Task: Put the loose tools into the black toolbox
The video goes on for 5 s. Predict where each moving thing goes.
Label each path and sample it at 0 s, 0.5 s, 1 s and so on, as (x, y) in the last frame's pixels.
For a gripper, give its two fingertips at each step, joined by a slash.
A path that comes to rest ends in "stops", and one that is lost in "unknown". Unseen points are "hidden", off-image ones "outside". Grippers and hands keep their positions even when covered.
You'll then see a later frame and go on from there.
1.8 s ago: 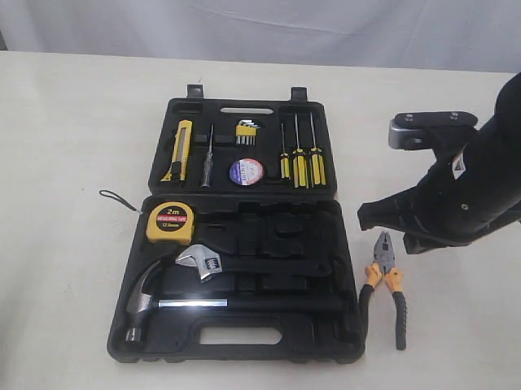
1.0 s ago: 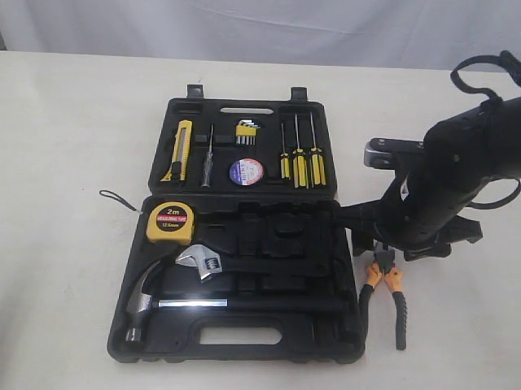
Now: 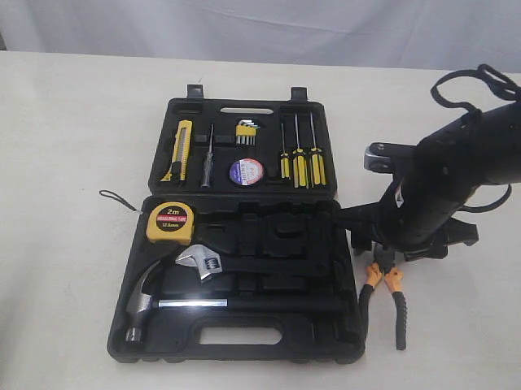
orange and black pliers: (383, 288) (388, 291) (359, 263) (330, 235) (304, 213) (288, 215) (272, 218) (264, 220) (258, 226) stops
robot's right gripper: (359, 247)/(409, 252) (374, 253)/(400, 255) (388, 257)/(413, 253) (353, 161)/(374, 150) (257, 196)/(269, 175) (220, 215)/(226, 191) (222, 220)/(224, 195) (215, 225)/(218, 200) (203, 239)/(222, 197) (227, 198)/(227, 198) (247, 226)/(248, 226)

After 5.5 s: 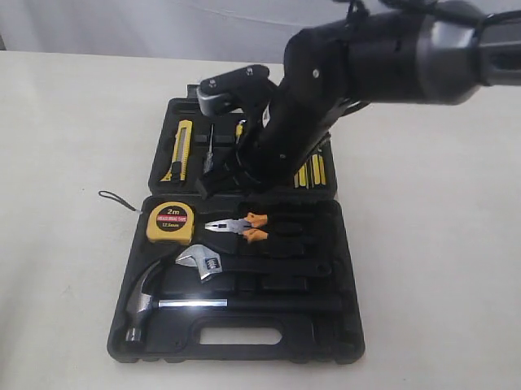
orange and black pliers: (256, 227) (256, 223) (255, 219) (254, 217) hidden hidden hidden hidden hidden hidden hidden
black toolbox: (238, 231) (236, 225) (235, 220) (232, 216) (226, 211) (227, 200) (250, 187) (260, 191) (271, 194) (282, 189) (282, 190)
robot's right gripper: (242, 194)/(243, 194) (235, 212)/(236, 212) (220, 350)/(226, 325) (214, 322)/(218, 300) (183, 272)/(185, 254) (201, 185)/(203, 170) (254, 111)/(258, 101) (276, 131)/(281, 122) (291, 136)/(294, 125) (298, 133)/(302, 112) (300, 109)/(314, 70)

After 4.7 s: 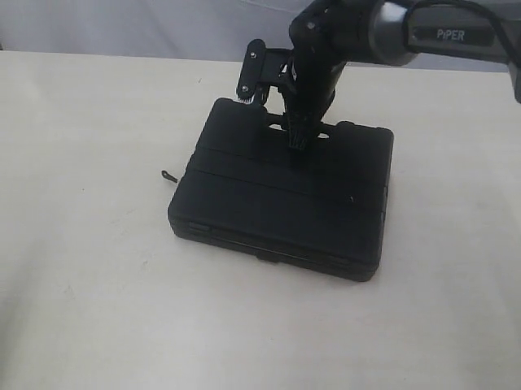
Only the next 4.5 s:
robot's right gripper: (296, 135)/(305, 99) (314, 75)/(335, 36) outside (398, 99)/(399, 99) outside outside outside stops

